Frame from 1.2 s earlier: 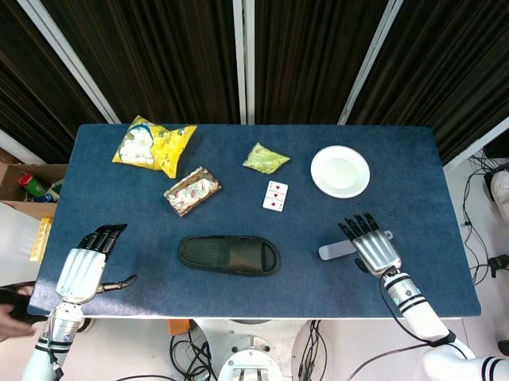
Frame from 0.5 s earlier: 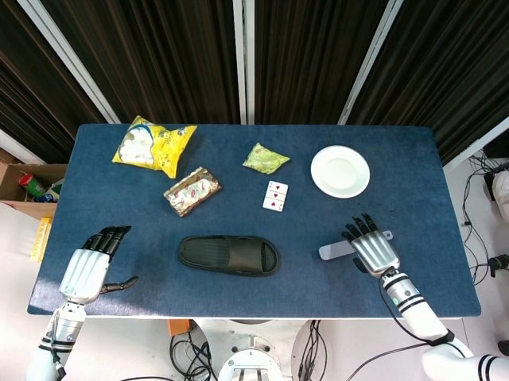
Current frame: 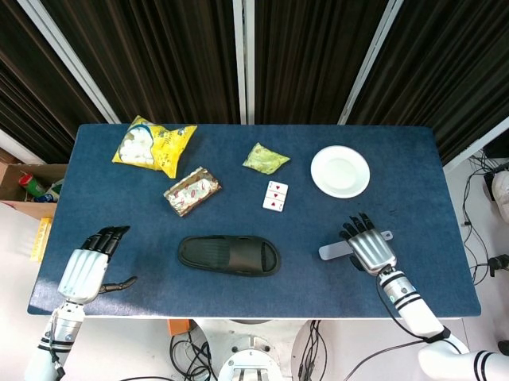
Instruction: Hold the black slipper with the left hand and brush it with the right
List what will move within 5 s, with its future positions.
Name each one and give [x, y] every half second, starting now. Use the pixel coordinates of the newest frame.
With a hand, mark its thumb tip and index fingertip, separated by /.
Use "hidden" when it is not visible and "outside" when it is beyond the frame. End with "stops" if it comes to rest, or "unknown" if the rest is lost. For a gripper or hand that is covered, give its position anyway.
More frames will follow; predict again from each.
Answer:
black slipper: [229, 255] [229, 255] [229, 255] [229, 255] [229, 255] [231, 255] [240, 252] stops
grey shoe brush: [355, 245] [355, 246] [353, 246] [346, 241] [338, 233] [300, 229] [283, 237] [275, 229] [272, 223] [277, 242] [280, 250]
left robot hand: [136, 278]/[130, 227] [136, 277]/[128, 227] [136, 278]/[129, 227] [136, 276]/[136, 234] [137, 272]/[148, 244] [173, 269]/[188, 255] [185, 269]/[197, 256] [185, 269]/[198, 257] [186, 268]/[199, 257] [188, 267]/[201, 256] [190, 267]/[203, 256]
right robot hand: [351, 256]/[340, 232] [348, 256]/[338, 234] [346, 255]/[337, 234] [339, 250]/[332, 230] [331, 243]/[324, 222] [293, 241]/[285, 221] [278, 248]/[266, 227] [271, 240]/[257, 219] [268, 234]/[255, 213] [273, 252]/[261, 230] [274, 261]/[263, 237]

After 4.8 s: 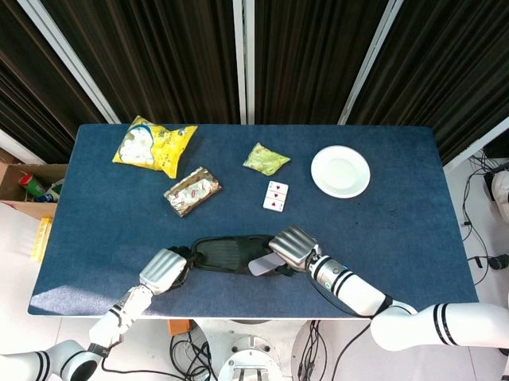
grey shoe brush: [283, 257] [274, 239] [268, 217] [281, 239] [286, 251] [277, 233] [287, 221] [333, 229] [383, 253] stops
left robot hand: [189, 267]/[202, 256] [191, 267]/[204, 256] [191, 267]/[204, 256] [191, 266]/[204, 256] [192, 266]/[204, 256] [192, 266]/[204, 256] [187, 261]/[200, 249] [176, 249]/[192, 233] [133, 242]/[132, 207] stops
right robot hand: [278, 268]/[269, 244] [270, 249]/[255, 228] [264, 228]/[248, 208] [276, 250]/[262, 228] [281, 262]/[268, 239] [272, 243]/[258, 223] [282, 232]/[269, 211] [325, 240]/[317, 217] [372, 260]/[363, 239] [369, 259]/[357, 238] [368, 259]/[357, 238]

